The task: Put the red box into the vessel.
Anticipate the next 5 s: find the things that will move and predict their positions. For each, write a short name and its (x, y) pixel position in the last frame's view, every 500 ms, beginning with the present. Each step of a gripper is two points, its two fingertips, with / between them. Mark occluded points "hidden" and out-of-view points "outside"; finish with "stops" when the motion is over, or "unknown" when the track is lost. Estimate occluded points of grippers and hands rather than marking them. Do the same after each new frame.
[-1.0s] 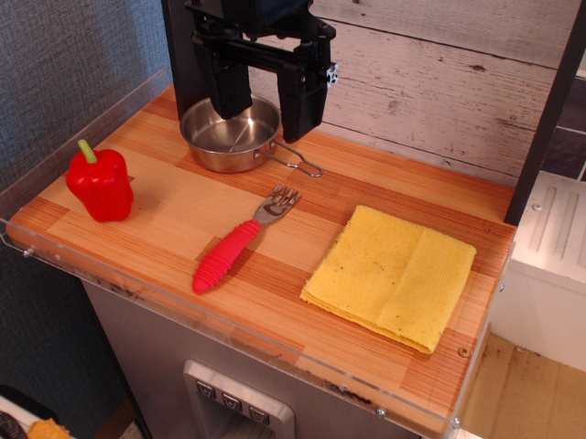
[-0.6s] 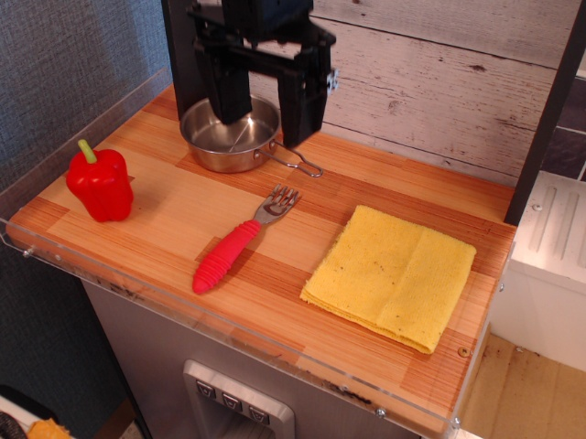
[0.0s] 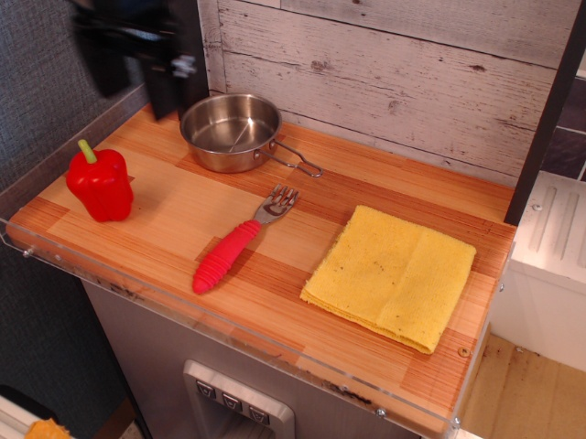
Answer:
red bell pepper: (101, 184) (101, 184) (101, 184) (104, 182) (109, 178) (118, 165) (141, 114) (193, 92) (232, 111) (218, 121) (218, 121)
black robot gripper: (114, 91)/(168, 113) (48, 117)/(99, 139) (43, 157)/(100, 174) (51, 175)/(109, 189) (67, 178)/(124, 190) (85, 171)/(140, 181) (110, 118)/(160, 129) (163, 95)/(212, 106) (201, 113)/(249, 124) (184, 120)/(234, 132) (166, 96)/(220, 108)

